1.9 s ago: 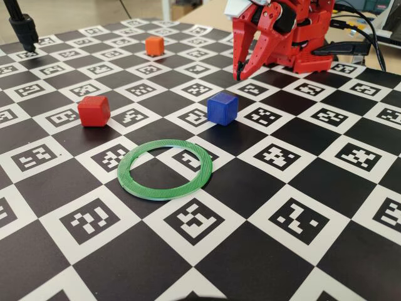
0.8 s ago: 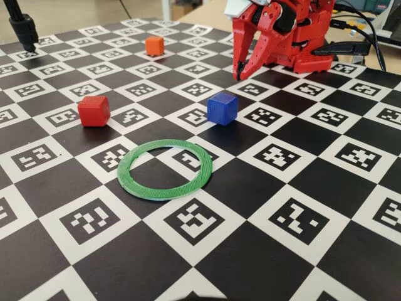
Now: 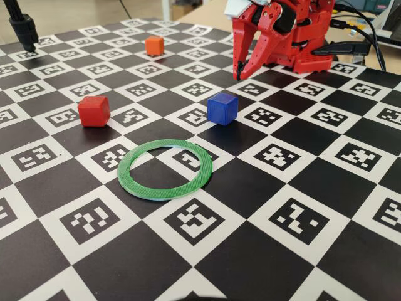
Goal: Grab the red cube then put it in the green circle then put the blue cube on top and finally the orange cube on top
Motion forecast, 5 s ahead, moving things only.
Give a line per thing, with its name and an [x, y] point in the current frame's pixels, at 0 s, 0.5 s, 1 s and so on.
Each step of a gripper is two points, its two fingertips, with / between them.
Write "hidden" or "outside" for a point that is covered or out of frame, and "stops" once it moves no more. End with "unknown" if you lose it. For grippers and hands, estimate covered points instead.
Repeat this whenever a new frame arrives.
red robot gripper: [242, 79]/[236, 80] [242, 79]/[236, 80] [242, 79]/[236, 80] [242, 79]/[236, 80] [244, 80]/[239, 80] [240, 33]/[235, 33] outside outside [88, 0]/[137, 2] [76, 51]/[130, 46] [72, 98]/[126, 87]

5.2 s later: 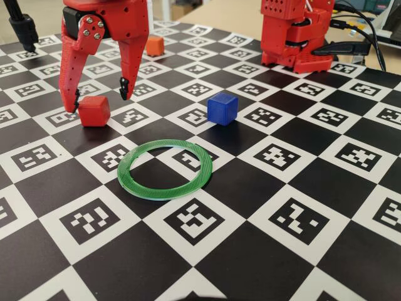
red cube: [94, 111] [94, 111] [94, 111] [94, 111] [94, 111] [94, 111] [94, 111] [94, 111] [93, 111] [96, 106] [99, 100]
red robot gripper: [72, 112]/[125, 100] [62, 116]/[119, 105] [59, 118]/[117, 108] [60, 119]/[120, 113] [59, 115]/[121, 116] [58, 111]/[121, 117] [58, 110]/[120, 118] [56, 111]/[117, 120] [62, 115]/[112, 120] [70, 112]/[113, 115] [77, 107]/[116, 108]

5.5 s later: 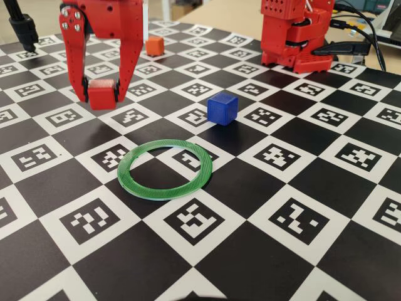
red cube: [102, 94] [114, 54] [153, 31] [174, 40] [164, 100] [167, 142] [167, 148] stops
red robot gripper: [84, 102]/[119, 102] [94, 63]/[133, 62] [133, 41]/[172, 39] [154, 50]/[194, 47] [148, 117]/[184, 106] [153, 160]/[186, 144] [153, 165]/[187, 148] [152, 165]/[185, 149] [152, 165]/[185, 149] [152, 165]/[185, 149] [148, 168]/[185, 151]

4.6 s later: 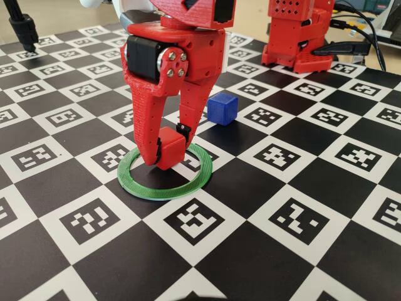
red robot gripper: [152, 165]/[185, 149] [147, 169]/[185, 151] [143, 174]/[185, 153] [137, 177]/[186, 155] [129, 178]/[187, 154] [122, 167]/[188, 146] [117, 140]/[188, 125] [125, 81]/[196, 78] [141, 33]/[209, 41] [186, 30]/[237, 38] [198, 56]/[241, 57]

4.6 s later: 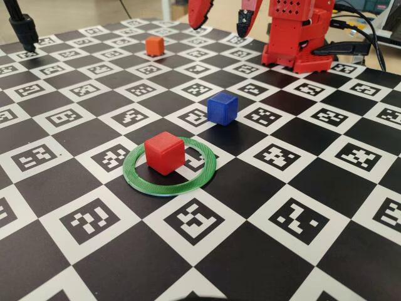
blue cube: [222, 108] [222, 108] [222, 108] [222, 108] [222, 108] [222, 108] [222, 108] [225, 107] [226, 107] [225, 97] [216, 65]
red robot gripper: [195, 29]/[242, 37] [199, 62]/[241, 62] [202, 95]/[240, 88] [202, 115]/[238, 103] [200, 123]/[236, 108] [200, 126]/[236, 110] [202, 128]/[236, 111] [213, 125]/[236, 111] [219, 123]/[235, 111] [217, 113]/[235, 99] [207, 83]/[227, 68]

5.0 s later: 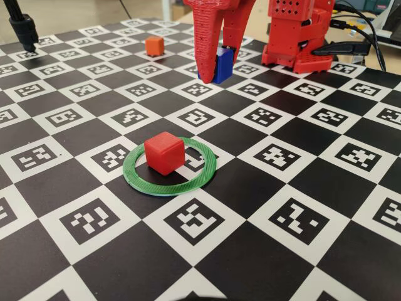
blue cube: [216, 65] [211, 65] [197, 79] [184, 98] [172, 117] [165, 125] [162, 125] [162, 125] [161, 127] stops
red robot gripper: [207, 83]/[227, 68] [200, 85]/[224, 67] [184, 101]/[214, 84] [169, 120]/[202, 104] [156, 139]/[192, 124] [150, 146]/[185, 131] [147, 145]/[182, 130] [147, 145]/[182, 130] [146, 148]/[182, 132] [145, 149]/[182, 133] [115, 153]/[182, 134]

